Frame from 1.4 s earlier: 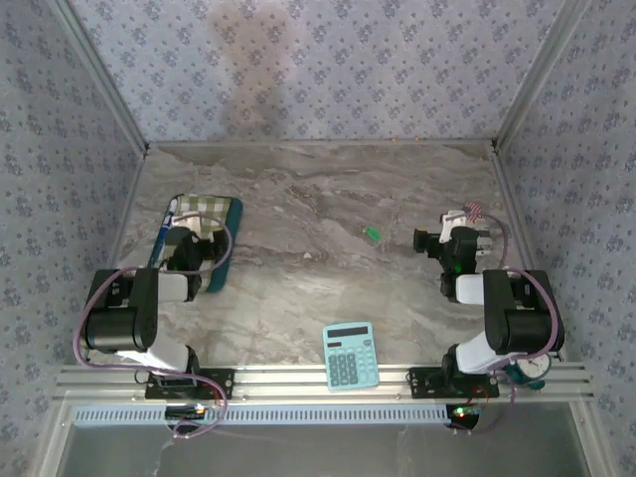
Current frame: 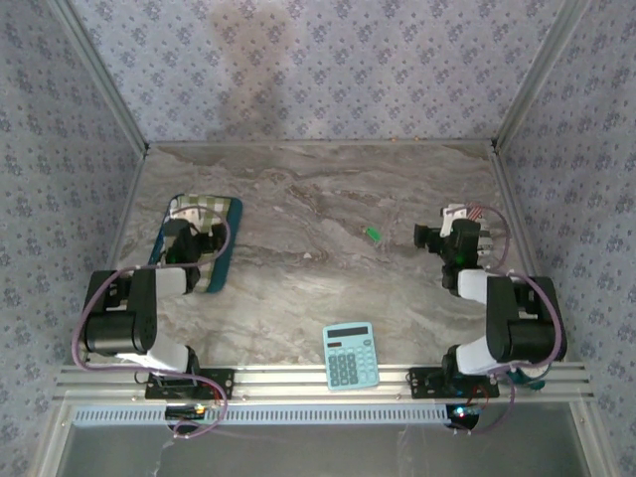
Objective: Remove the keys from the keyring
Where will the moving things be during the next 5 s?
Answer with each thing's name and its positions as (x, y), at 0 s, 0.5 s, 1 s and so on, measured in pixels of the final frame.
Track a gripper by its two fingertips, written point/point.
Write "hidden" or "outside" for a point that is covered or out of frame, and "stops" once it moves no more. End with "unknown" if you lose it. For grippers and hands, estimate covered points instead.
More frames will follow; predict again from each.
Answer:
robot's left gripper: (181, 228)/(215, 224) (171, 203)/(196, 187) (242, 243)/(259, 233) (244, 258)/(263, 248) (243, 260)/(262, 249) (243, 260)/(262, 249) (243, 261)/(262, 250) (243, 261)/(262, 250) (246, 263)/(266, 252) (270, 254)/(288, 251) (286, 224)/(308, 235)
robot's right gripper: (423, 225)/(456, 226) (429, 183)/(454, 195) (373, 217)/(392, 218) (355, 226)/(372, 223) (357, 231)/(372, 227) (361, 231)/(368, 228) (358, 223)/(368, 220) (360, 225)/(364, 224) (360, 219)/(361, 219) (345, 205)/(345, 205) (321, 210)/(321, 210)

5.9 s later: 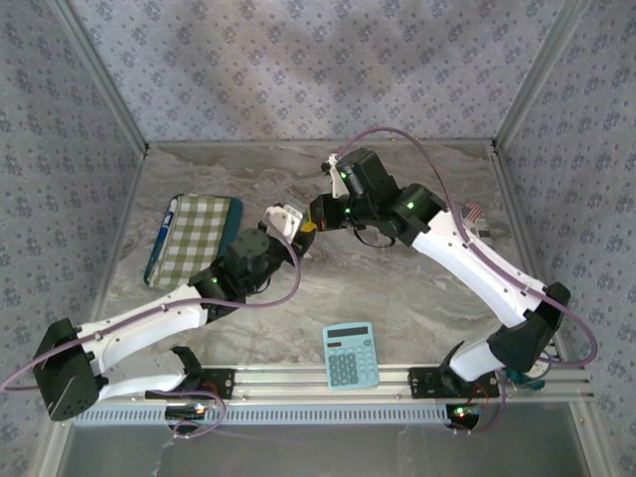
keyring with green tag and key: (307, 218) (307, 218) (306, 219) (304, 217) (302, 216) (302, 219) (305, 217) (310, 213) (314, 211) (318, 211) (319, 210)
robot's left gripper: (299, 213)/(312, 221) (299, 219)/(300, 220) (297, 219)/(314, 231) (298, 215)/(309, 221) (302, 219)/(302, 219) (304, 227)/(304, 227) (303, 222)/(303, 222) (306, 216)/(306, 216) (313, 212)/(313, 212) stops
robot's right gripper: (312, 213)/(312, 213) (311, 213)/(311, 213) (309, 213)/(310, 213) (310, 215)/(310, 215) (309, 214)/(309, 214) (310, 216)/(311, 216) (321, 216)/(330, 216) (339, 221)/(351, 218) (338, 210)/(343, 200) (329, 208)/(329, 202) (320, 222)/(319, 218)

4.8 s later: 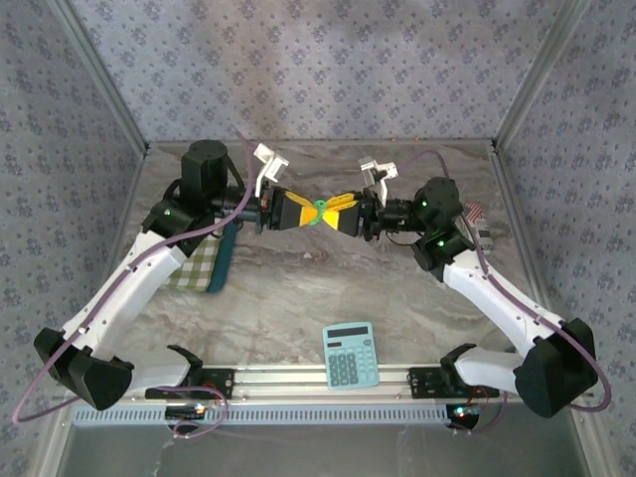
robot's left gripper: (316, 213)/(316, 213) (316, 209)/(316, 209) (316, 203)/(316, 203) (315, 203)/(315, 203) (315, 204)/(315, 204) (316, 204)/(316, 204) (316, 202)/(316, 202) (313, 200)/(313, 200) (313, 199)/(313, 199) (307, 205)/(307, 205) (299, 224)/(301, 226)
robot's right gripper: (322, 215)/(321, 211) (321, 232)/(320, 225) (337, 219)/(336, 204) (328, 208)/(324, 197) (331, 212)/(324, 195) (319, 225)/(314, 210) (316, 217)/(315, 213) (322, 212)/(322, 212) (320, 216)/(320, 215) (327, 211)/(327, 211) (323, 215)/(323, 215)

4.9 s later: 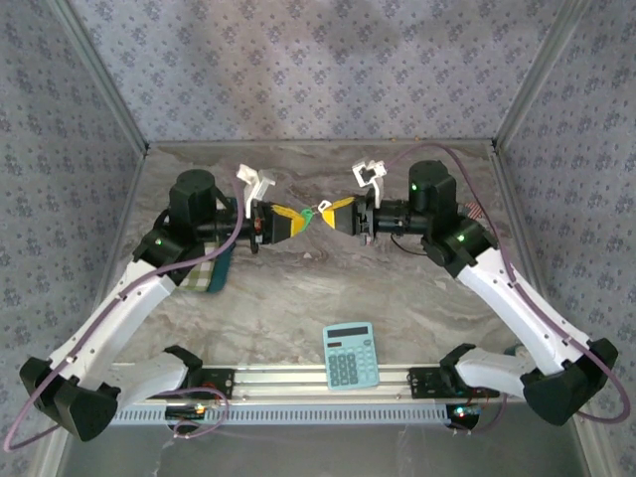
keyring with green tag and key: (314, 214) (316, 221) (318, 228) (315, 230) (313, 230) (311, 225) (310, 222) (310, 219) (310, 216) (312, 213) (313, 212)
robot's left gripper: (303, 221)/(303, 221) (283, 232)/(294, 246) (296, 227)/(309, 249) (308, 219)/(322, 242) (314, 213)/(326, 233) (315, 211)/(325, 226) (317, 214)/(322, 221) (316, 212)/(322, 221) (317, 211)/(320, 215) stops
robot's right gripper: (324, 213)/(325, 213) (324, 214)/(325, 214) (325, 223)/(326, 222) (320, 226)/(321, 226) (317, 227)/(317, 227) (315, 225)/(316, 225) (316, 225)/(316, 224) (316, 225)/(316, 225) (316, 222)/(316, 222) stops

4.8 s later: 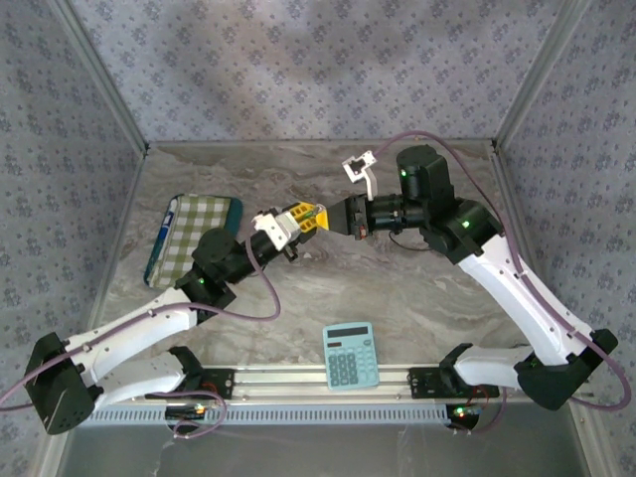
keyring with green tag and key: (313, 212) (314, 212) (319, 216) (324, 223) (327, 233) (326, 235) (325, 237) (322, 237) (319, 235) (316, 232) (311, 230)
robot's left gripper: (317, 208)/(321, 212) (319, 207)/(320, 208) (320, 209)/(321, 210) (325, 220)/(326, 221) (330, 229)/(330, 230) (329, 232)/(329, 233) (328, 234)/(329, 234) (325, 233)/(325, 233) (322, 235)/(322, 235) (321, 236)/(322, 237) (307, 218)/(314, 230)
robot's right gripper: (318, 219)/(318, 219) (319, 220)/(319, 220) (326, 219)/(327, 219) (333, 229)/(334, 228) (338, 238)/(338, 238) (336, 245)/(336, 244) (334, 248)/(334, 247) (329, 246)/(329, 246) (324, 247)/(324, 246) (321, 247)/(321, 246) (315, 233)/(315, 232)

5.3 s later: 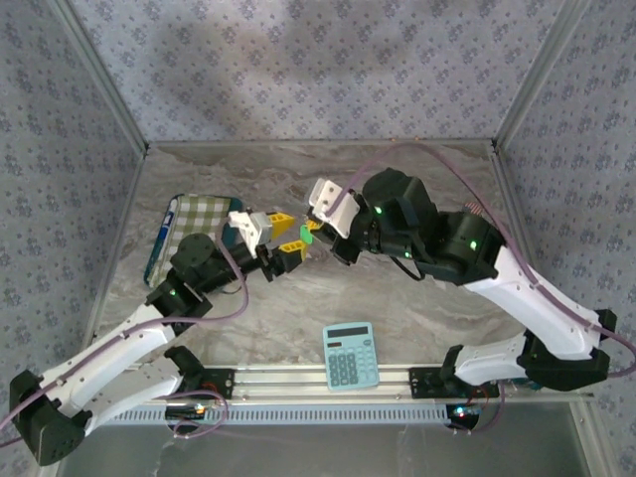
keyring with green tag and key: (307, 231) (315, 230) (315, 225) (311, 229) (306, 227) (302, 223) (302, 218) (307, 216) (317, 220) (318, 226) (315, 227)
robot's left gripper: (295, 221)/(308, 240) (296, 219)/(311, 243) (287, 225)/(304, 247) (297, 217)/(316, 242) (307, 210)/(321, 229) (310, 214)/(314, 219) (308, 214)/(309, 215) (309, 210)/(310, 210) (319, 220)/(320, 220) (321, 225)/(321, 225) (317, 228)/(317, 228)
robot's right gripper: (311, 222)/(311, 222) (318, 219)/(318, 219) (320, 221)/(321, 221) (315, 226)/(315, 225) (311, 225)/(312, 225) (310, 223)/(310, 223) (311, 218)/(311, 218) (315, 217)/(315, 217) (325, 227)/(325, 227) (325, 235)/(326, 234) (320, 237)/(320, 237)

